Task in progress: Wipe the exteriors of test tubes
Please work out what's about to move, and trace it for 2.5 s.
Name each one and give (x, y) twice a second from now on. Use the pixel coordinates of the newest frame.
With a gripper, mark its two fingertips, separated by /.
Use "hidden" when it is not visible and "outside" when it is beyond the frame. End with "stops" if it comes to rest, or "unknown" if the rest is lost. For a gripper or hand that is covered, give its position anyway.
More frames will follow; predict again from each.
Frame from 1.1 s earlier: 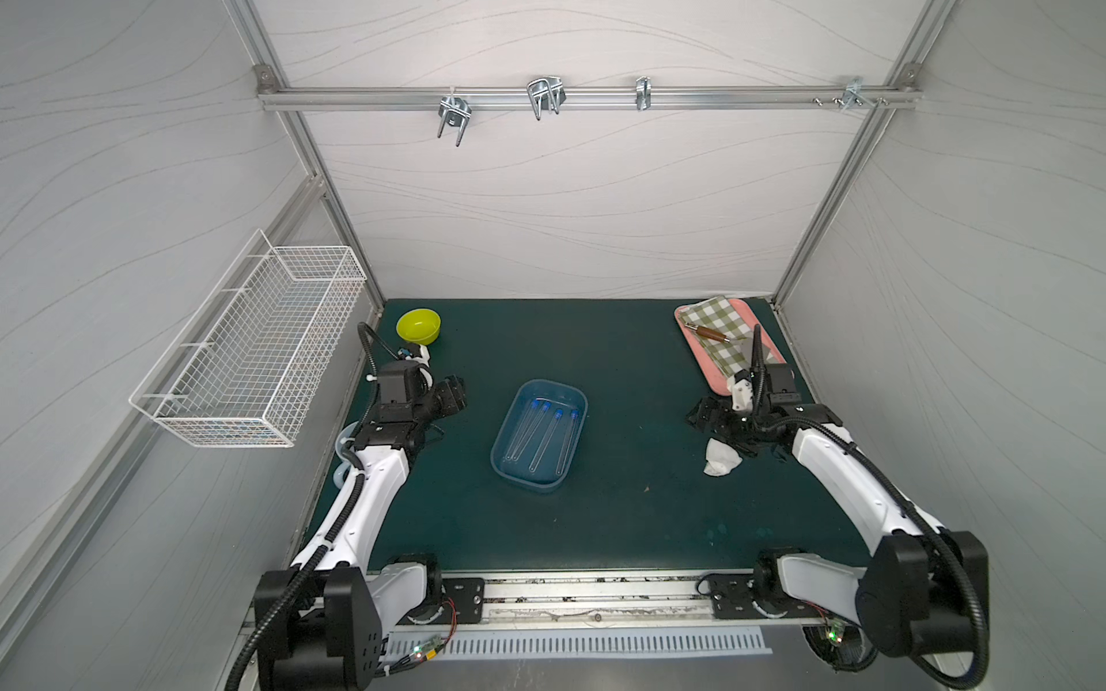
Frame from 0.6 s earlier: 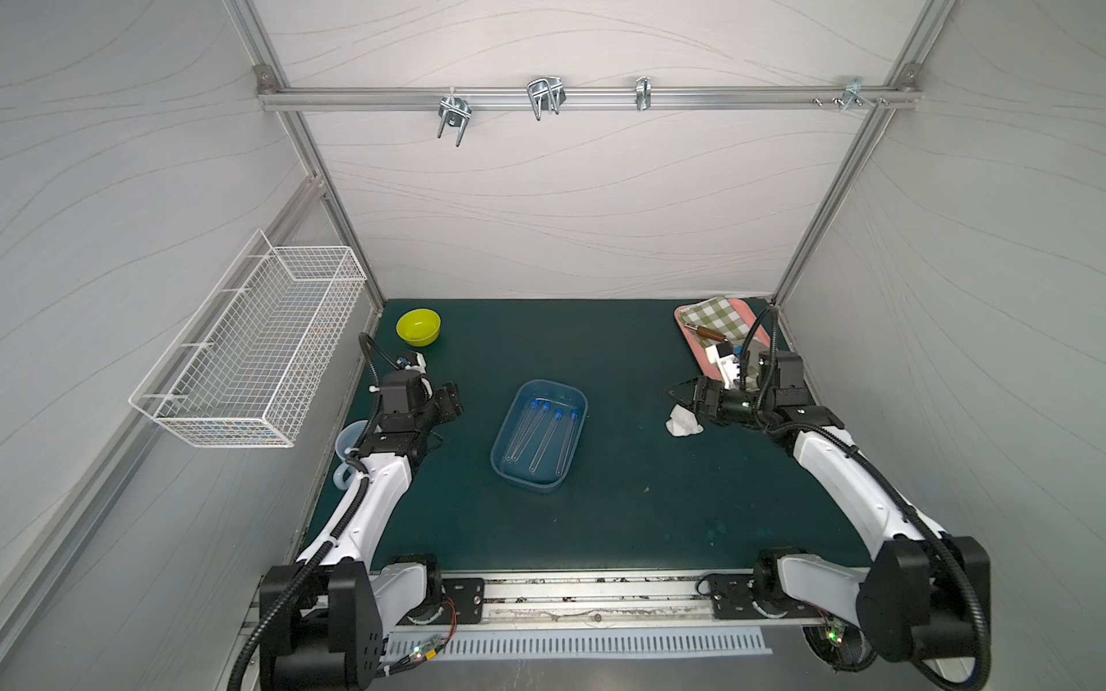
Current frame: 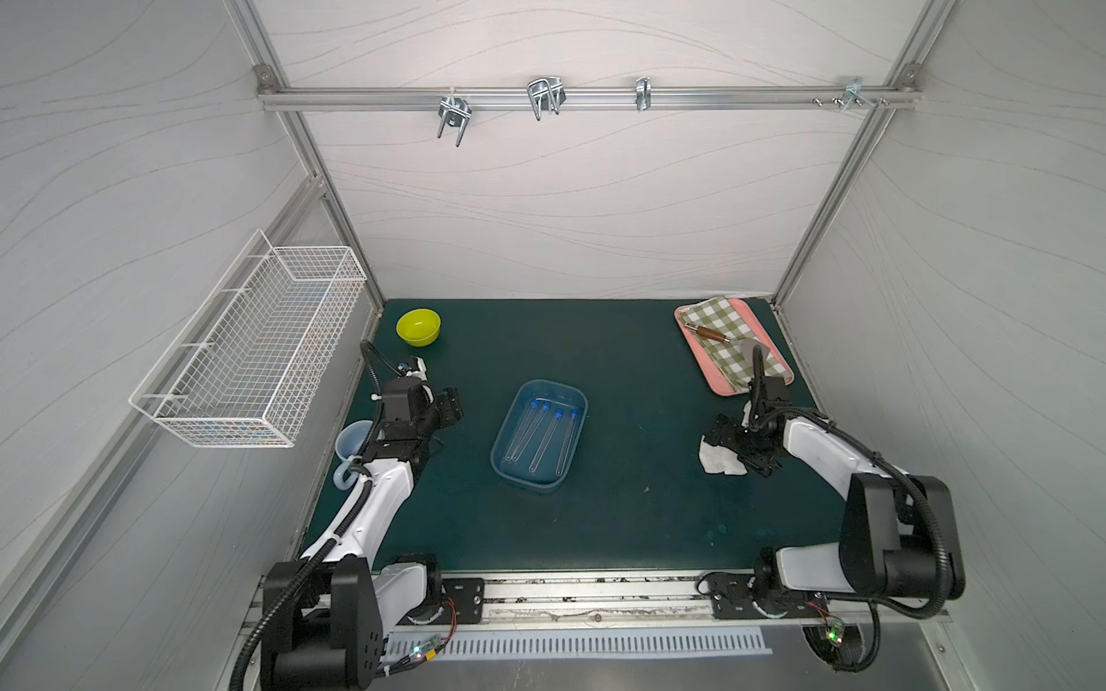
right gripper: (707, 442)/(714, 428) (714, 420)/(715, 403) (700, 415)/(702, 396) stops

